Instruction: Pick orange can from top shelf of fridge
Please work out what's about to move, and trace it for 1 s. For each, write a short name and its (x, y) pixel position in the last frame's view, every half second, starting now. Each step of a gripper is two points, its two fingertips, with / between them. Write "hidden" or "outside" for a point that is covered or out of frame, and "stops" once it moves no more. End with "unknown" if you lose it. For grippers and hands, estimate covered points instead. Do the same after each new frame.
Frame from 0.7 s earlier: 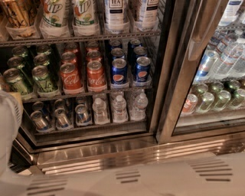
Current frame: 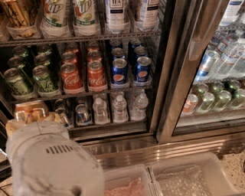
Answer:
orange can: (32, 113) (55, 124) (68, 132)
robot gripper: (14, 121)/(51, 114) (38, 132)/(73, 126) (53, 139)/(83, 134)

